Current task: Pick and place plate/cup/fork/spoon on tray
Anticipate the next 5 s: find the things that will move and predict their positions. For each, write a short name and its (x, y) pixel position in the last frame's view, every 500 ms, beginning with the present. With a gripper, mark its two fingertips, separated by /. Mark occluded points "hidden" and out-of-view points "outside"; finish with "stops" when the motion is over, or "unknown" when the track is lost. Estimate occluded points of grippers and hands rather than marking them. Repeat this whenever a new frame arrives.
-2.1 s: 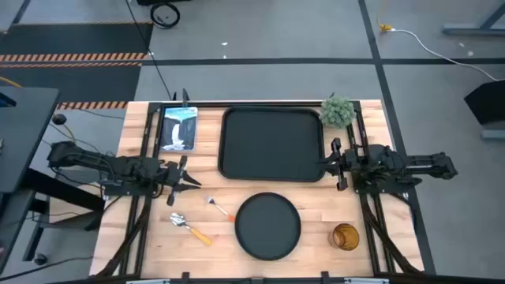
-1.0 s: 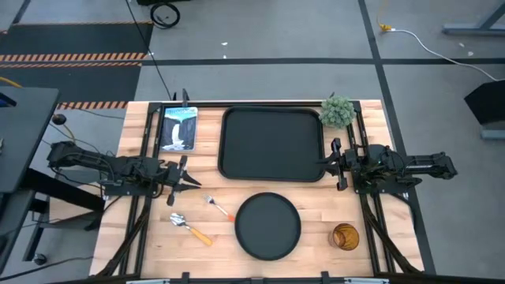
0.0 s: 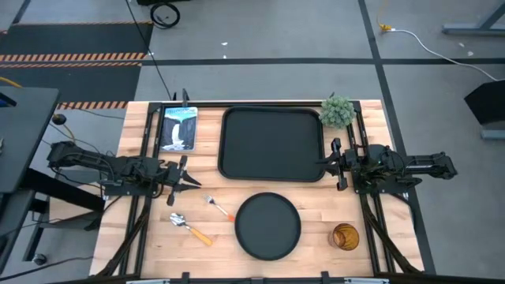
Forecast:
robot's right gripper: (315, 165)/(314, 163) (315, 164)/(315, 162) (324, 143)/(324, 141) (322, 187)/(322, 187) (327, 197)/(327, 197) (335, 217)/(335, 217) (349, 236)/(349, 236) (349, 229)/(347, 222) (345, 229)/(343, 219) (344, 226)/(342, 221) (338, 219)/(337, 218)

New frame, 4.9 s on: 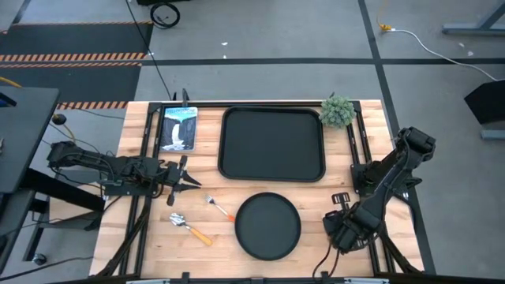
amber glass cup: hidden hidden hidden (297, 123) (304, 116) (309, 113) stops
robot's right gripper: (340, 222)/(340, 221) (324, 197)/(324, 197) (310, 148)/(309, 148) (300, 113)/(300, 113) (313, 102)/(313, 102) (313, 104)/(313, 104) (315, 106)/(316, 104) (312, 103)/(316, 98) (291, 100)/(294, 93) (258, 113)/(260, 106) (242, 153)/(242, 144)

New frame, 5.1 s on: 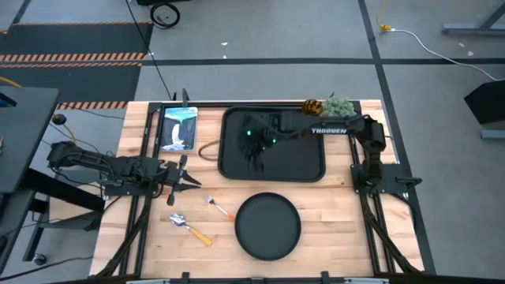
robot's left gripper: (202, 185)/(201, 187) (201, 182)/(200, 183) (201, 180)/(200, 182) (201, 193)/(201, 194) (203, 199)/(203, 201) (203, 204)/(203, 205) stops
robot's right gripper: (241, 160)/(241, 151) (232, 160)/(231, 151) (235, 166)/(234, 158) (245, 176)/(245, 167) (254, 185)/(254, 176) (259, 200)/(260, 190) (265, 219)/(265, 209) (264, 254)/(264, 243) (275, 260)/(273, 251) (282, 262)/(280, 253) (286, 256)/(285, 250)

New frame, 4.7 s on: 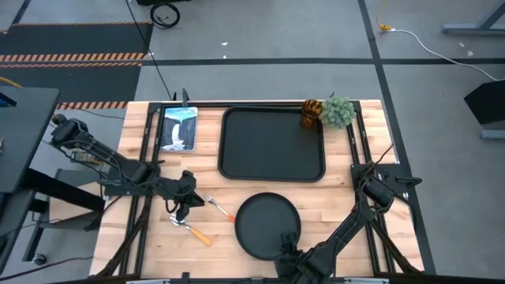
round black plate: (267, 226) (269, 226) (272, 217) (273, 198) (273, 170) (285, 158) (291, 151) stops
robot's left gripper: (205, 203)/(205, 204) (205, 203)/(205, 204) (205, 203)/(205, 204) (206, 201)/(206, 202) (205, 201)/(205, 203) (205, 201)/(205, 202) (205, 201)/(206, 202) (205, 201)/(206, 202) (204, 209)/(203, 211) (212, 204)/(212, 207) (217, 207)/(214, 213)
robot's right gripper: (284, 260)/(282, 250) (286, 255)/(285, 252) (288, 253)/(288, 252) (283, 226)/(283, 225) (277, 197)/(277, 197) (286, 181)/(286, 180) (287, 174)/(288, 172) (282, 178)/(283, 173) (268, 188)/(269, 182) (267, 202)/(268, 196) (268, 206)/(268, 199)

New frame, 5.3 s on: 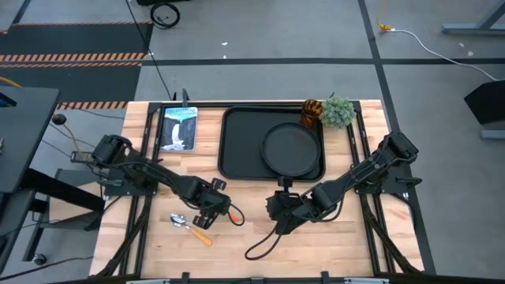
fork with orange handle: (222, 209) (222, 209) (227, 205) (232, 201) (241, 177) (248, 159) (249, 151) stops
robot's left gripper: (220, 204)/(217, 210) (219, 202)/(216, 207) (218, 204)/(217, 206) (225, 201)/(224, 201) (242, 171)/(242, 171) (245, 151)/(244, 151) (250, 145)/(249, 145) (251, 145)/(248, 145) (250, 143)/(246, 145) (243, 152)/(241, 155) (237, 179)/(238, 182)
robot's right gripper: (267, 206)/(267, 200) (266, 207)/(266, 201) (265, 207)/(265, 201) (265, 207)/(265, 201) (273, 207)/(273, 201) (270, 207)/(271, 200) (265, 205)/(266, 199) (264, 206)/(266, 199) (266, 205)/(267, 199) (274, 186)/(274, 180) (271, 158)/(272, 153)

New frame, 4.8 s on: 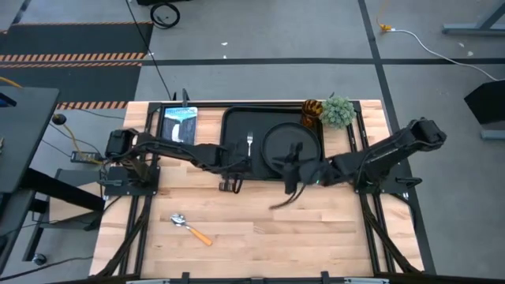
robot's left gripper: (236, 165)/(236, 168) (234, 195)/(237, 197) (224, 214)/(227, 215) (197, 232)/(200, 233) (191, 227)/(196, 227) (183, 230)/(193, 231) (183, 231)/(192, 230) (181, 238)/(190, 238) (187, 242)/(193, 242) (192, 244)/(195, 245) (195, 241)/(197, 241)
robot's right gripper: (273, 164)/(273, 160) (274, 169)/(274, 164) (284, 205)/(283, 200) (289, 215)/(288, 211) (292, 220)/(290, 216) (293, 223)/(291, 219) (295, 226)/(292, 222) stops

